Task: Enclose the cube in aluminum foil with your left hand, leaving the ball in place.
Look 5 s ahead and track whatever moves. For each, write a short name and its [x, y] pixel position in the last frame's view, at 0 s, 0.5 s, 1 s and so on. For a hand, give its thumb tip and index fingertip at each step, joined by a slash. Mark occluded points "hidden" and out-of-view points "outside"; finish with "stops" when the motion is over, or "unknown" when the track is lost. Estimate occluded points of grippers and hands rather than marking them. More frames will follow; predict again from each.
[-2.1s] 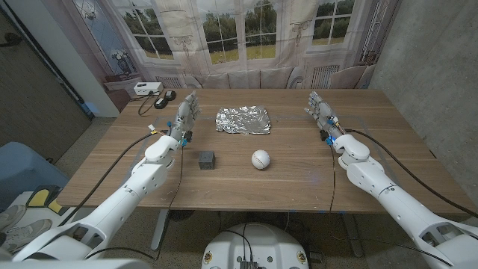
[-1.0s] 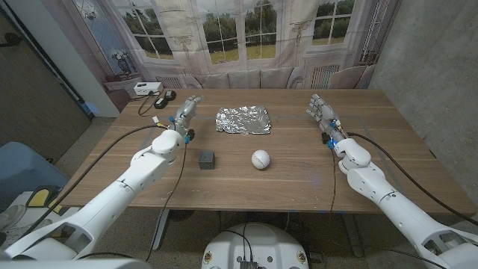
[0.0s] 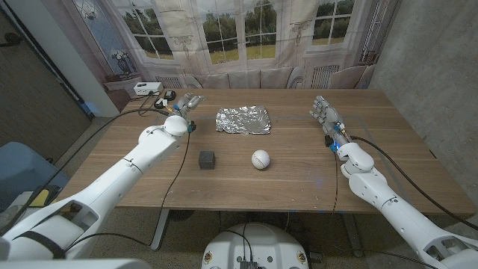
left robot hand: [190, 112]/[205, 97] [193, 106]/[208, 96] [197, 99]/[211, 94] [200, 94]/[213, 93] [200, 94]/[213, 96] [203, 94]/[217, 98] [209, 94]/[224, 97] [211, 94]/[226, 98] [210, 95]/[225, 99] [210, 99]/[225, 101] [212, 103]/[226, 106]

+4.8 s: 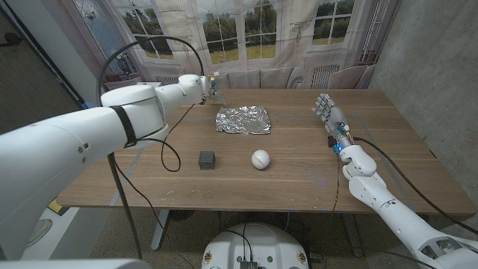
aluminum foil sheet: [243, 120] [243, 120] [244, 121] [247, 122] [249, 123] [251, 124] [254, 126] [257, 128] stops
left robot hand: [211, 101]/[226, 105] [212, 105]/[226, 108] [215, 110]/[226, 111] [219, 113]/[228, 112] [221, 114]/[232, 113] [224, 115]/[235, 114] [227, 116]/[237, 115] [228, 118]/[238, 116] [228, 118]/[239, 112] [224, 115]/[239, 102] [228, 108]/[246, 92]
right robot hand: [311, 109]/[318, 96] [312, 109]/[319, 96] [314, 111]/[321, 98] [315, 112]/[323, 99] [317, 113]/[324, 101] [318, 115]/[326, 102] [320, 116]/[328, 103] [323, 117]/[331, 105] [325, 118]/[333, 106] [327, 120]/[336, 108] [332, 125]/[338, 112]

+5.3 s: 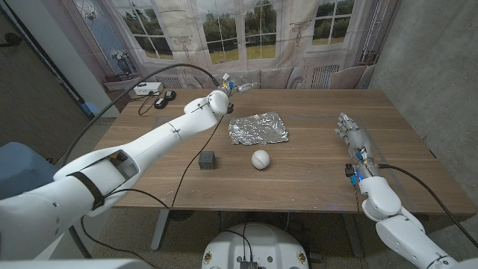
aluminum foil sheet: [258, 129] [258, 129] [258, 129] [258, 129] [258, 129] [258, 129] [258, 129] [258, 129] [255, 128] [251, 127] [248, 126]
left robot hand: [237, 101]/[257, 84] [240, 110]/[267, 97] [242, 115]/[267, 107] [243, 119]/[268, 116] [245, 124]/[268, 124] [246, 126]/[265, 126] [247, 129]/[262, 128] [247, 131]/[259, 130] [246, 131]/[255, 131] [244, 131]/[251, 132] [241, 130]/[248, 131]
right robot hand: [335, 130]/[340, 116] [339, 135]/[340, 119] [339, 136]/[340, 119] stops

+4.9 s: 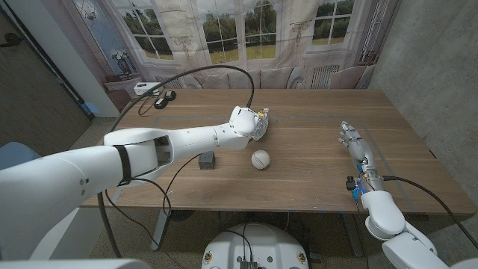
aluminum foil sheet: [248, 126] [246, 123] [245, 122] [241, 127] [236, 133] [230, 138] [222, 142] [209, 143] [201, 151] [200, 159] [207, 156]
left robot hand: [241, 131]/[249, 132] [240, 126]/[248, 127] [239, 125]/[247, 125] [237, 128]/[245, 128] [234, 132]/[242, 131] [229, 136]/[238, 135] [222, 140]/[230, 138] [209, 141]/[215, 139] [203, 147]/[206, 143] [205, 153]/[200, 148] [211, 153]/[199, 144]
right robot hand: [339, 140]/[342, 124] [338, 138]/[341, 122] [338, 136]/[340, 119] [339, 133]/[342, 117] [340, 132]/[344, 115] [340, 130]/[344, 114] [337, 127]/[342, 111] [334, 125]/[339, 109] [332, 123]/[338, 106] stops

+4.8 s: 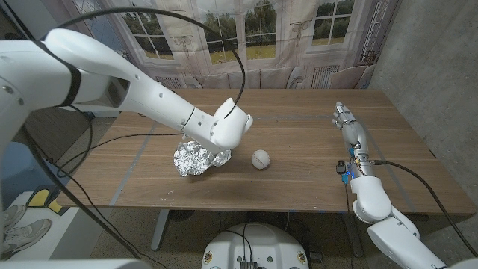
aluminum foil sheet: [202, 156] [212, 157] [215, 156] [217, 154] stops
left robot hand: [206, 153]/[196, 146] [217, 152]/[203, 143] [222, 147]/[210, 133] [228, 140]/[220, 123] [230, 132]/[227, 111] [240, 125]/[233, 103] [236, 140]/[227, 117] [231, 150]/[220, 132] [212, 138]/[202, 123] [217, 137]/[204, 123] [218, 141]/[206, 124]
right robot hand: [332, 120]/[337, 104] [330, 119]/[336, 103] [329, 118]/[334, 101] [328, 117]/[333, 100] [326, 116]/[330, 98] [324, 113]/[328, 96] [325, 109]/[327, 92] [323, 105]/[324, 87] [327, 105]/[329, 87] stops

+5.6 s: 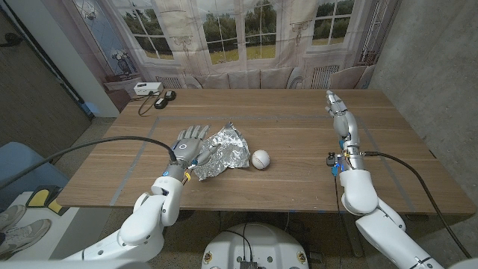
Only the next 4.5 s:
aluminum foil sheet: [220, 153] [220, 153] [220, 153] [220, 153] [220, 153] [220, 152] [221, 150] [221, 148] [218, 145] [214, 144]
left robot hand: [220, 146]/[209, 126] [223, 149]/[214, 129] [224, 155]/[216, 133] [217, 161]/[211, 137] [220, 155]/[211, 132] [227, 148]/[220, 127] [227, 154]/[220, 135] [226, 159]/[220, 141] [222, 159]/[220, 140] [217, 156]/[217, 140]

